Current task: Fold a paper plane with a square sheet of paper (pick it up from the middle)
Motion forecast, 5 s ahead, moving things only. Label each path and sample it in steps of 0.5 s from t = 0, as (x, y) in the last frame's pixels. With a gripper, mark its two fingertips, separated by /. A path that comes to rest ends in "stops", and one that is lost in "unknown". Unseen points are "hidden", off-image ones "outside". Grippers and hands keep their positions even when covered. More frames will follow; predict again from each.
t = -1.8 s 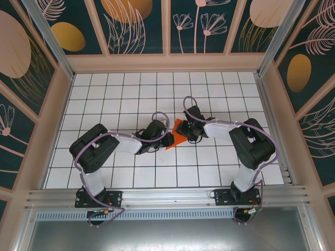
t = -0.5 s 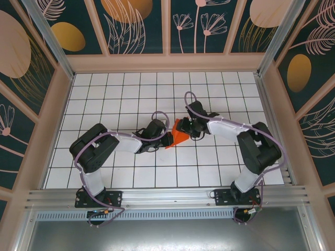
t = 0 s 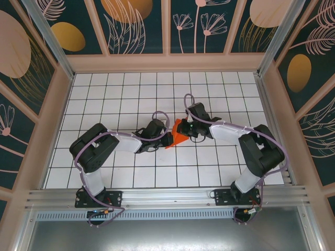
robot's right gripper: (178, 130)/(178, 130) (176, 134)/(176, 134) (177, 136)/(177, 136) (185, 133)/(185, 133) (176, 134)/(176, 134) (182, 134)/(182, 135) (176, 132)/(176, 132) (188, 127)/(188, 127) (185, 123)/(185, 123) (185, 128)/(185, 128) (190, 121)/(190, 121)

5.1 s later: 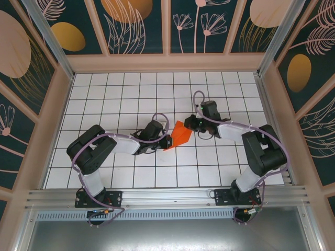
robot's left gripper: (171, 142)/(171, 142) (171, 142)/(171, 142) (172, 139)/(174, 139) (172, 146)/(173, 145) (171, 145)/(172, 145) (172, 143)/(173, 143) (173, 142)/(174, 142) (171, 143)/(172, 143) (167, 147)/(168, 147) (161, 153)/(161, 153) (168, 145)/(168, 145)
robot's right gripper: (185, 124)/(185, 124) (177, 135)/(177, 135) stops

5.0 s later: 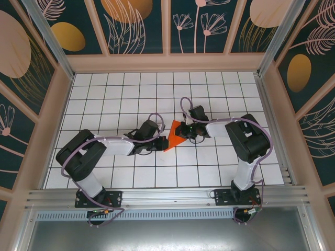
orange folded paper: (177, 134) (177, 134) (177, 134) (175, 133) (184, 124) (185, 125) (180, 132) (174, 140) stops
robot's left gripper: (168, 145)/(168, 145) (167, 147)/(168, 147) (167, 147)/(168, 147) (167, 147)/(167, 147) (165, 149)/(166, 149) (165, 147)/(167, 146) (173, 138)/(174, 138) (172, 145)/(172, 145) (172, 145)/(172, 145) (167, 137)/(175, 137) (146, 128)/(162, 125)
robot's right gripper: (175, 134)/(176, 134) (176, 133)/(176, 133) (170, 140)/(170, 140) (171, 140)/(171, 140) (186, 121)/(186, 121) (188, 122)/(188, 122) (177, 137)/(177, 137) (178, 135)/(178, 135) (185, 123)/(186, 123) (184, 122)/(189, 126) (175, 130)/(181, 134)

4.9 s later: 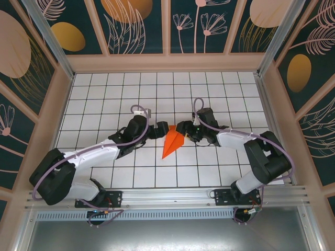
orange folded paper: (174, 139) (174, 139) (172, 138) (170, 128) (169, 119) (165, 120) (153, 119) hidden (154, 131) (153, 132) (152, 133)
robot's left gripper: (150, 127)/(166, 125) (140, 129)/(155, 124) (140, 132)/(154, 127) (150, 132)/(161, 127) (161, 130)/(167, 125) (163, 127)/(165, 126) (158, 128)/(159, 128) (132, 128)/(133, 128) (145, 133)/(153, 133) (136, 127)/(152, 124) (119, 136)/(133, 127)
robot's right gripper: (176, 129)/(183, 134) (171, 135)/(176, 138) (169, 135)/(170, 136) (173, 117)/(173, 118) (167, 116)/(167, 117) (166, 118)/(166, 118) (174, 115)/(180, 120) (182, 115)/(191, 120) (184, 116)/(193, 121) (172, 128)/(177, 131) (144, 135)/(147, 135)

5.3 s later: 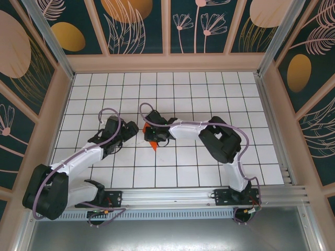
orange folded paper: (151, 134) (157, 136) (164, 137) (167, 138) (168, 138) stops
robot's left gripper: (119, 137)/(134, 127) (127, 137)/(141, 129) (141, 140)/(153, 133) (146, 142)/(156, 135) (148, 143)/(157, 136) (153, 145)/(159, 140) (158, 144)/(161, 141) (159, 145)/(163, 142) (163, 143)/(166, 141) (166, 143)/(168, 140) (166, 141)/(166, 141)
robot's right gripper: (148, 137)/(151, 138) (162, 149)/(168, 146) (165, 139)/(171, 140) (168, 141)/(172, 142) (170, 143)/(174, 144) (173, 143)/(176, 145) (173, 143)/(177, 145) (174, 143)/(177, 145) (174, 143)/(177, 145) (174, 143)/(177, 144) (175, 137)/(181, 138)

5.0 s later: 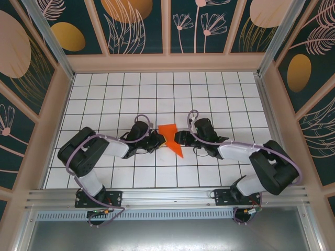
orange folded paper: (170, 139) (162, 132) (159, 132) (159, 133) (158, 135) (158, 136) (158, 137) (158, 138) stops
robot's left gripper: (166, 141)/(166, 141) (159, 134)/(159, 134) (158, 136)/(159, 136) (158, 137)/(158, 136) (155, 139)/(158, 135) (139, 130)/(146, 122) (140, 141)/(150, 133) (148, 139)/(156, 133) (151, 139)/(158, 133) (154, 138)/(159, 133) (155, 139)/(160, 134)
robot's right gripper: (175, 137)/(181, 138) (170, 133)/(179, 128) (163, 146)/(169, 137) (163, 143)/(166, 138) (162, 141)/(163, 139) (162, 142)/(162, 142) stops

